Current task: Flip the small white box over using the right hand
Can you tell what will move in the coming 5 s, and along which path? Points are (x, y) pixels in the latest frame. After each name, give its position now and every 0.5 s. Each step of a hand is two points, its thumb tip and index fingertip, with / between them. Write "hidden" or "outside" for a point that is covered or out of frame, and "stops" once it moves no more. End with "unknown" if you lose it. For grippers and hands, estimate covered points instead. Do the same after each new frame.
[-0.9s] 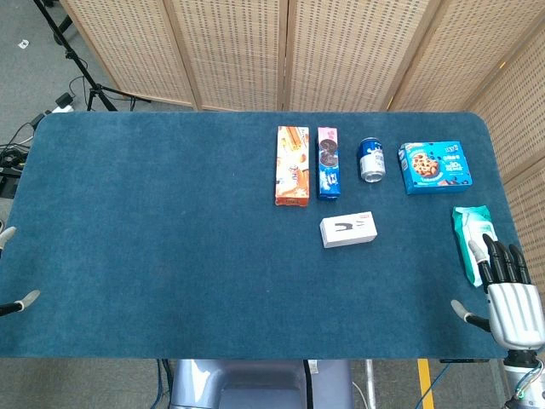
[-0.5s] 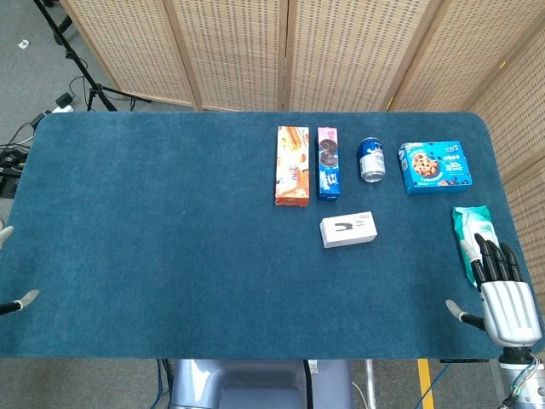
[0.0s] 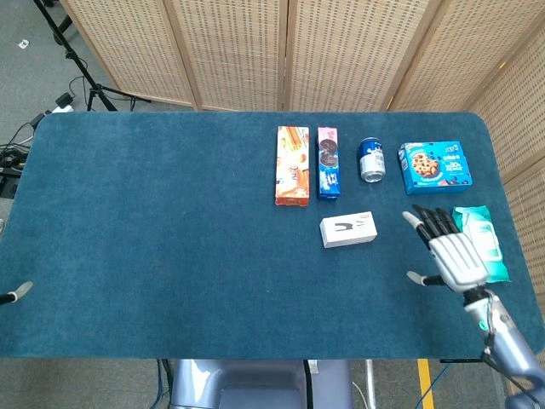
small white box: (348, 229) (348, 229) (344, 228) (342, 231) (354, 248) (357, 255) (358, 256) (357, 252) (354, 251) (359, 263) (362, 268)
left robot hand: (31, 284)/(2, 222) (32, 279)/(4, 218) (34, 277)/(7, 216) (36, 277)/(10, 217) (38, 278)/(11, 217) (38, 278)/(13, 217) (39, 278)/(14, 218) (40, 279)/(15, 218) (39, 278)/(15, 217) (42, 279)/(19, 219) (43, 280)/(21, 219)
right robot hand: (410, 273)/(404, 214) (378, 251)/(362, 202) (365, 238)/(353, 208) (363, 241)/(352, 213) (376, 254)/(364, 227) (379, 257)/(364, 225) (379, 261)/(362, 220) (371, 270)/(351, 222) (360, 265)/(347, 233) (369, 273)/(353, 245) (373, 276)/(352, 244)

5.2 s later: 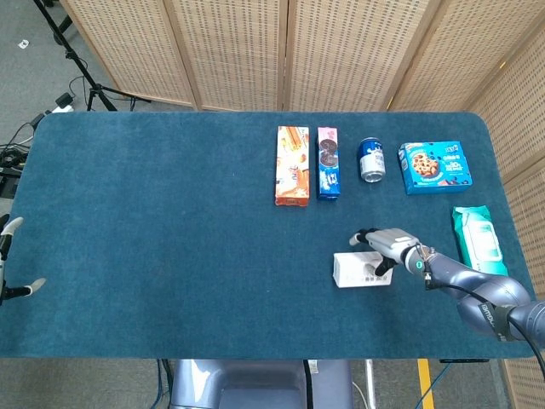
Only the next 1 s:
right robot hand: (373, 275)/(351, 243) (370, 271)/(351, 219) (412, 269)/(417, 210)

